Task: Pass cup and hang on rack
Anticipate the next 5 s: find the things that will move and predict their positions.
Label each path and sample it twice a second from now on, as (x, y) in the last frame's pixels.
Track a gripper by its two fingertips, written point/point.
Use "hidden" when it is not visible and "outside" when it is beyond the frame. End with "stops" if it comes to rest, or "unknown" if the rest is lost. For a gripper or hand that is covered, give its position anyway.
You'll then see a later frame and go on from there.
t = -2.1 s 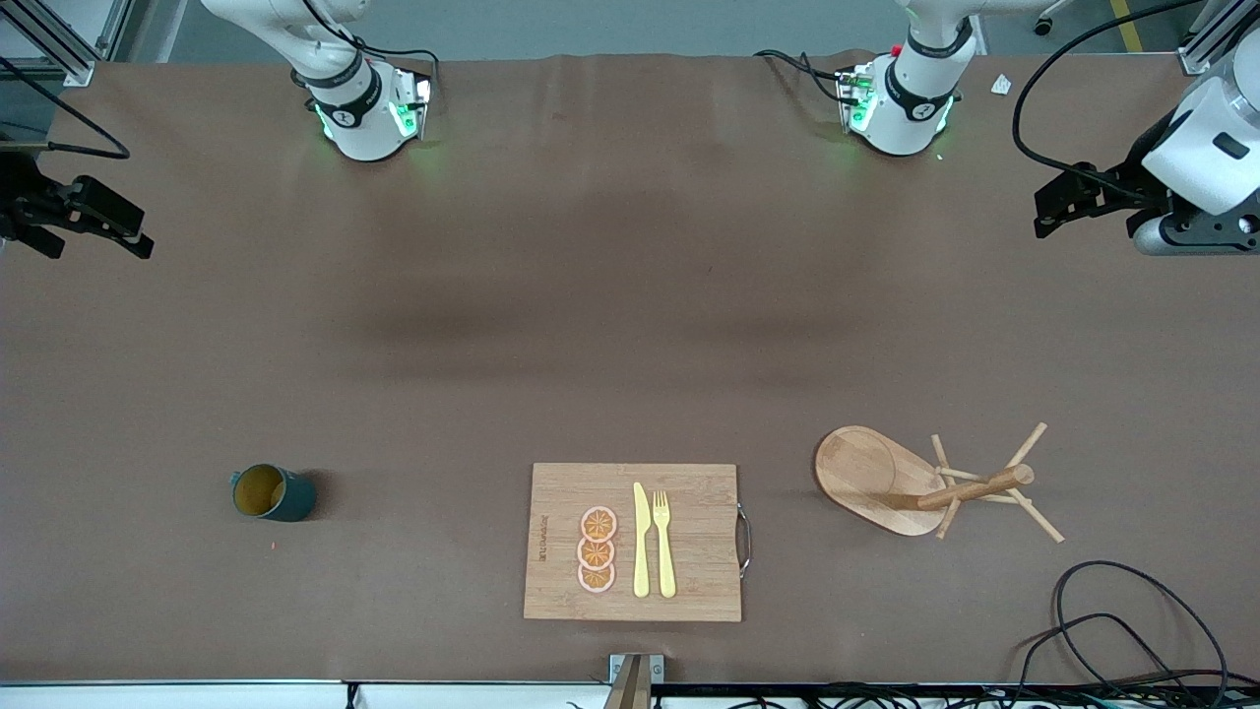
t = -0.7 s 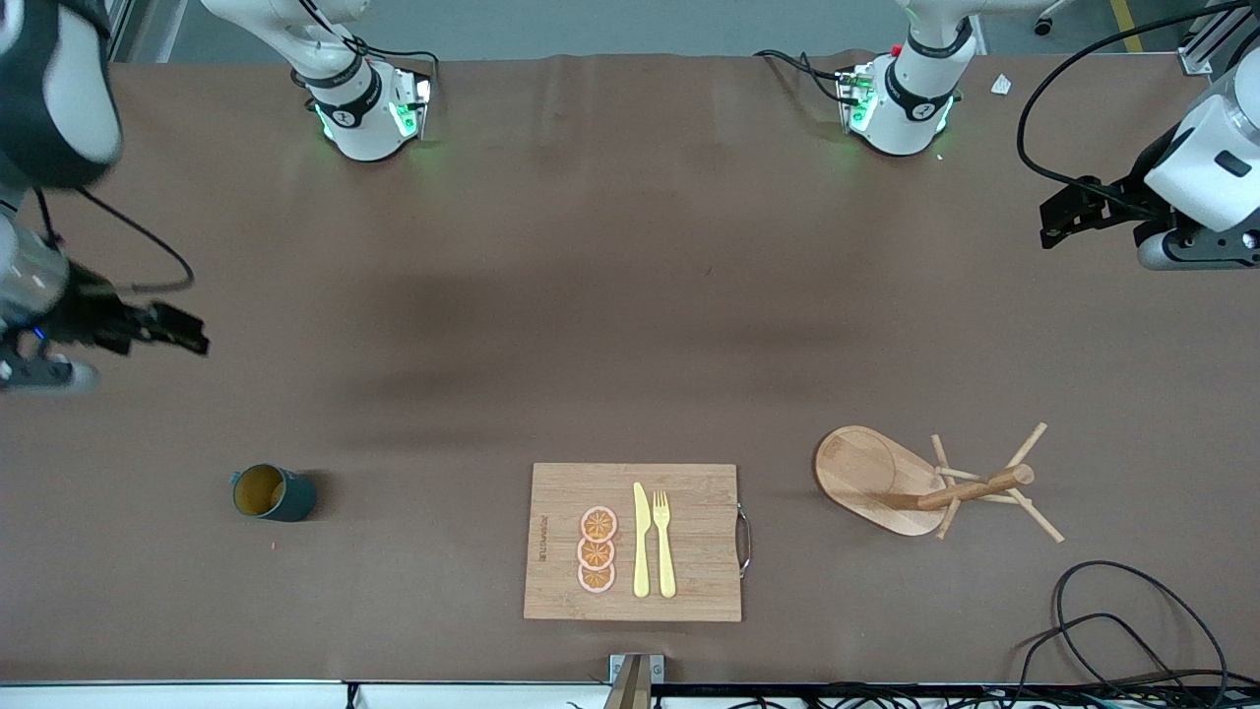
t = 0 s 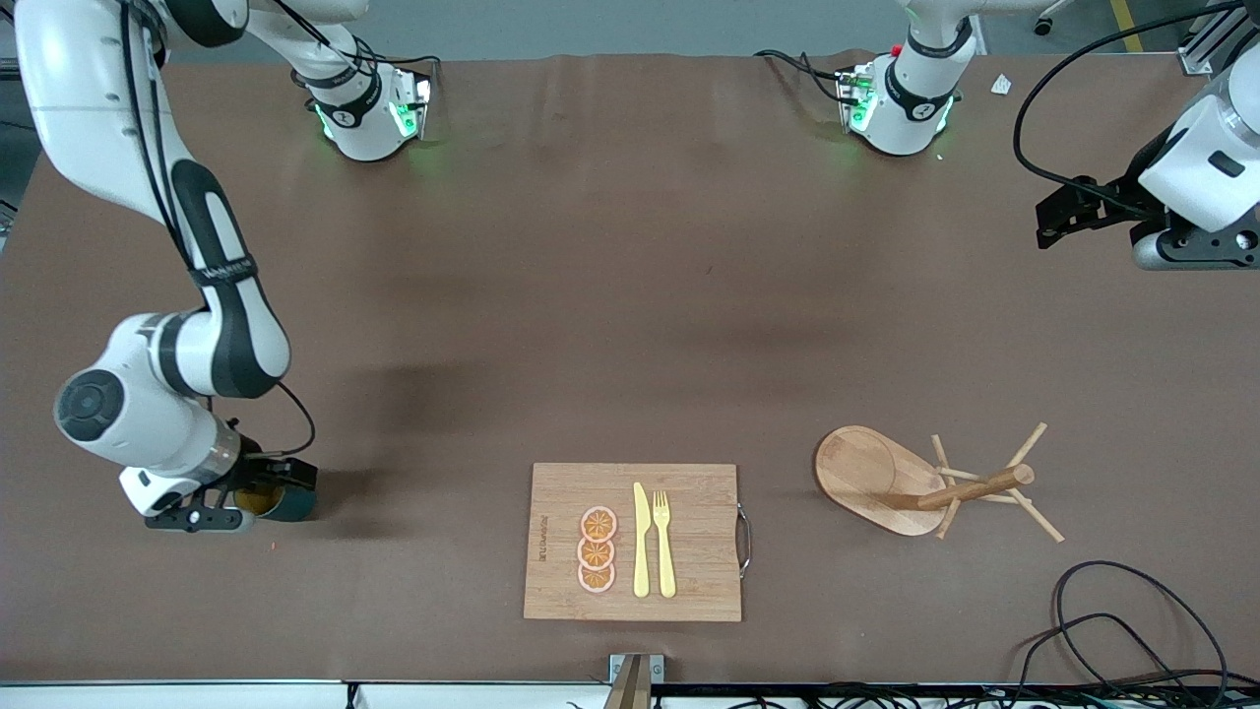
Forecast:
dark teal cup: (272, 492) (278, 495) (284, 498) (431, 459) (609, 395) (682, 362) (695, 358) stops
robot's left gripper: (1042, 242)/(1128, 241) (1043, 242)/(1128, 241) (1043, 242)/(1128, 241) (1042, 242)/(1128, 242) (1043, 242)/(1128, 241) (1043, 242)/(1128, 242) (1042, 243)/(1127, 243) (1016, 251)/(1099, 253) (927, 251)/(1006, 238) (783, 288)/(849, 256) (686, 330)/(740, 292)
robot's right gripper: (252, 486)/(307, 486) (267, 503)/(298, 502) (285, 505)/(288, 505) (460, 459)/(463, 458) (641, 384)/(644, 384) (710, 355)/(713, 355) (705, 362)/(721, 362) (593, 413)/(654, 417) (258, 508)/(333, 515) outside/(84, 451) outside/(86, 342)

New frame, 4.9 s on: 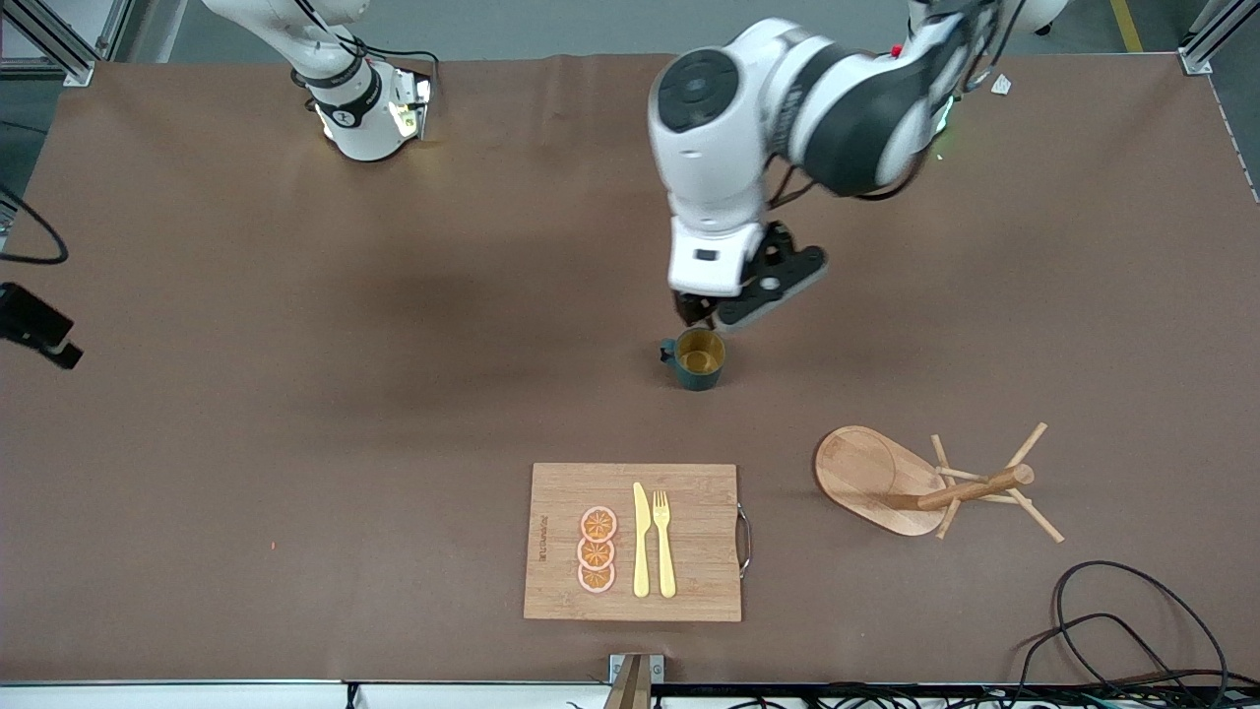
dark teal cup: (695, 358) (695, 358) (695, 358) (695, 358) (695, 358) (695, 358) (689, 356) (716, 357) (789, 384) (846, 420) (878, 440)
robot's left gripper: (710, 322)/(767, 286) (653, 354)/(692, 312) (645, 367)/(676, 328) (647, 368)/(674, 330) (659, 371)/(679, 337) (661, 366)/(674, 342) (657, 357)/(663, 348) (666, 354)/(672, 343) (751, 363)/(759, 351) (835, 406)/(840, 394) (886, 427)/(889, 416)
robot's right gripper: outside/(71, 361) (3, 303)/(90, 310) (19, 283)/(105, 288) (25, 271)/(110, 277) stops

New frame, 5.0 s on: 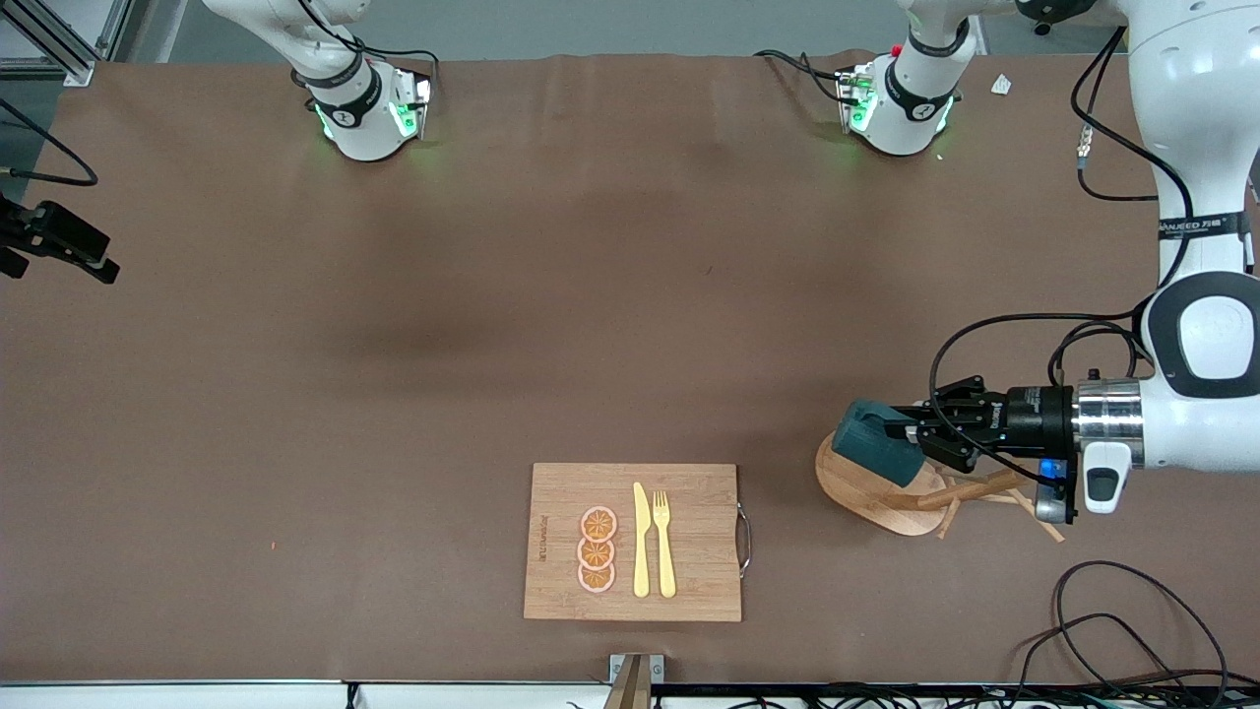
dark teal cup: (880, 441) (905, 455) (930, 468) (943, 473) (950, 474) (947, 469) stops
robot's left gripper: (887, 428)/(891, 417) (937, 453)/(936, 441) (951, 459)/(949, 446) (961, 462)/(959, 450) (968, 464)/(966, 452) (969, 467)/(966, 450) (985, 484)/(976, 432) (938, 383)/(983, 355) (995, 331)/(1075, 318) (1030, 313)/(1116, 306) (1030, 235)/(1114, 228)

